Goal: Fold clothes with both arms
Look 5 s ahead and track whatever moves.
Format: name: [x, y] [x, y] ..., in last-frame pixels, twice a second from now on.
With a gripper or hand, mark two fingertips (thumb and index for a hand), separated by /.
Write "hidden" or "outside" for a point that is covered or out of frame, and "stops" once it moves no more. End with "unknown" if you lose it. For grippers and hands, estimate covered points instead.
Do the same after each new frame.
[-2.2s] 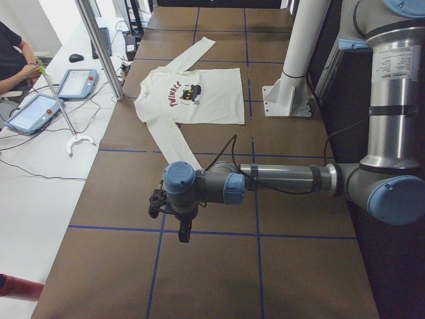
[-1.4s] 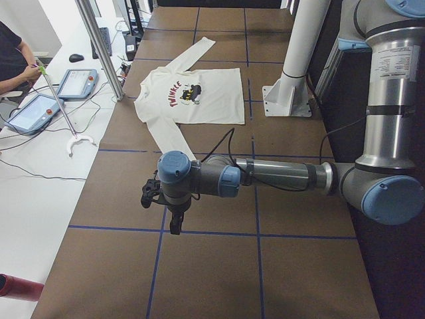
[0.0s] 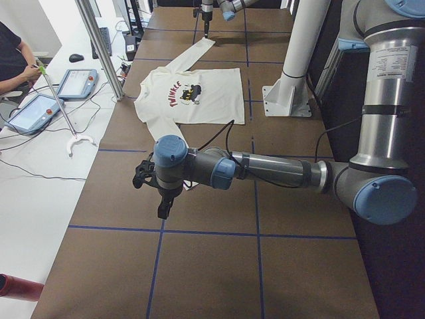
robot's right gripper: [207, 39]/[208, 34] [209, 42]/[209, 36] [210, 42]/[210, 36] [210, 43]/[210, 37] [210, 43]/[210, 39] [208, 42]/[208, 42] [204, 39]/[204, 39] [182, 42]/[182, 42] [172, 48]/[172, 48] [188, 70]/[188, 70] [194, 84]/[194, 84]

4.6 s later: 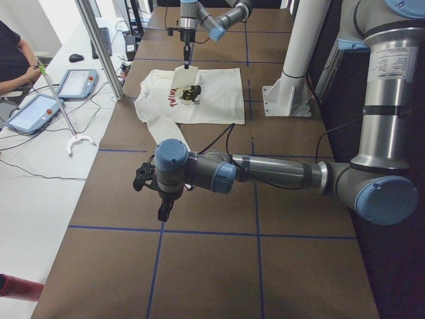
human hand on the left: [37, 66]/[41, 70] [37, 67]/[41, 71] [37, 67]/[41, 71] [37, 65]/[41, 68] [38, 53]/[41, 54] [38, 42]/[42, 40] [42, 41]/[45, 39] [45, 43]/[48, 41] stops
robot's left gripper: [166, 217]/[175, 194] [166, 217]/[175, 194] [166, 217]/[174, 195] [166, 220]/[174, 197] [167, 205]/[171, 183] [185, 195]/[182, 176] [201, 187]/[196, 172] [202, 189]/[197, 174] [202, 189]/[198, 176] [200, 187]/[197, 178] [199, 182]/[198, 178]
robot's right gripper: [190, 73]/[190, 73] [194, 87]/[193, 87] [198, 111]/[198, 110] [201, 114]/[200, 108] [187, 92]/[188, 84] [185, 60]/[185, 52] [192, 42]/[191, 34] stops

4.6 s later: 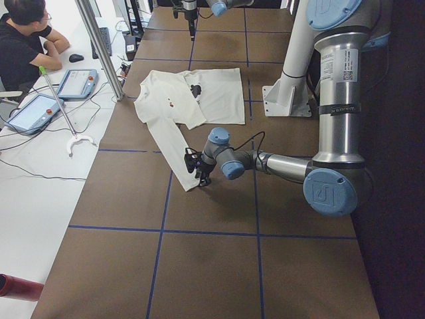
cream long-sleeved shirt: [186, 106] [186, 105] [186, 104] [186, 103] [188, 100] [188, 98] stops
robot's left gripper: [200, 186]/[197, 178] [199, 179]/[198, 178] [197, 162]/[197, 162] [179, 121]/[179, 121] [175, 72]/[175, 71] [180, 51]/[180, 51] [182, 62]/[182, 61] [192, 68]/[192, 67] [201, 67]/[200, 59] [198, 70]/[197, 57] [195, 86]/[196, 74]
robot's right gripper: [194, 41]/[193, 33] [194, 41]/[193, 34] [196, 40]/[195, 33] [204, 31]/[204, 24] [208, 27]/[209, 20] [209, 26]/[210, 19] [208, 26]/[210, 19] [208, 27]/[210, 20] [208, 27]/[209, 20] [207, 27]/[208, 21] [211, 39]/[213, 33]

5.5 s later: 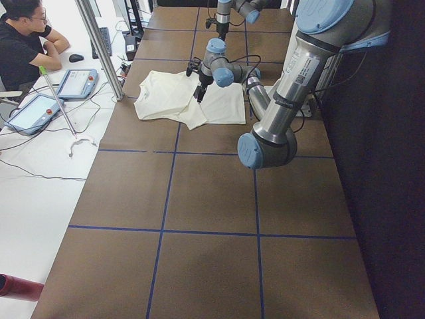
robot's left gripper: [200, 104]/[204, 92] [201, 107]/[206, 95] [201, 108]/[206, 96] [201, 109]/[206, 97] [201, 110]/[206, 98] [204, 112]/[207, 100] [227, 115]/[224, 102] [238, 123]/[235, 113] [244, 125]/[241, 118] [245, 126]/[243, 120] [245, 122]/[244, 120]
robot's right gripper: [223, 58]/[226, 52] [232, 70]/[234, 63] [234, 72]/[236, 64] [234, 72]/[236, 67] [236, 71]/[236, 70] [237, 70]/[237, 70] stops

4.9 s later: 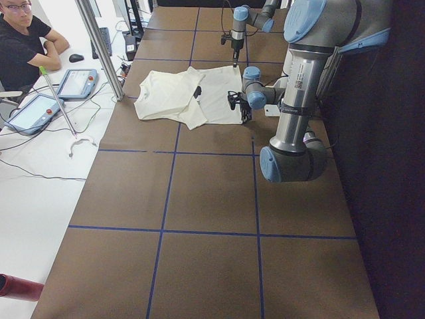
cream long-sleeved shirt: [189, 96] [189, 96] [189, 96] [189, 96] [190, 96] [195, 95] [199, 94] [207, 94] [216, 95] [209, 97] [201, 99]
robot's left gripper: [245, 124]/[243, 119] [245, 123]/[244, 120] [245, 125]/[243, 121] [245, 125]/[243, 122] [245, 125]/[244, 122] [245, 120]/[244, 119] [248, 112]/[248, 112] [269, 103]/[269, 103] [272, 98]/[272, 97] [249, 94]/[249, 94] [212, 94]/[212, 93]
robot's right gripper: [235, 67]/[235, 67] [235, 67]/[235, 67] [235, 67]/[235, 67] [235, 67]/[235, 67] [235, 67]/[235, 67] [235, 66]/[235, 65] [240, 58]/[240, 58] [254, 52]/[254, 52] [254, 53]/[254, 53] [228, 50]/[228, 50] [199, 51]/[199, 51]

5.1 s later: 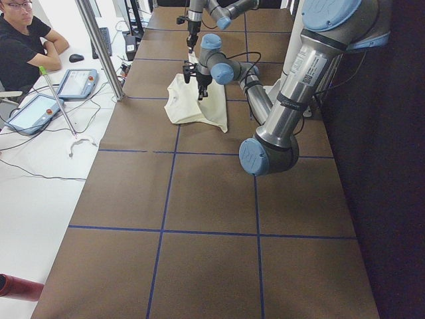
human hand on the left: [45, 43]/[48, 41] [45, 43]/[48, 41] [45, 43]/[48, 41] [45, 43]/[48, 41] [45, 43]/[48, 41] [45, 43]/[48, 41] [45, 43]/[47, 40] [43, 40]/[41, 35] [33, 26]/[34, 19] [27, 17]/[31, 8] [27, 16]/[31, 8]
robot's left gripper: [202, 99]/[202, 98] [183, 114]/[182, 114] [178, 116]/[178, 116] [176, 123]/[176, 122] [176, 125]/[176, 125] [175, 123]/[175, 123] [176, 124]/[175, 120] [177, 124]/[174, 112] stops
robot's right gripper: [192, 53]/[193, 53] [179, 62]/[179, 62] [178, 67]/[178, 66] [180, 68]/[180, 68] [181, 68]/[181, 68] [181, 69]/[181, 69] [179, 69]/[183, 66] [189, 68]/[194, 64] [204, 73]/[208, 68] [210, 74]/[213, 69] [213, 75]/[213, 74]

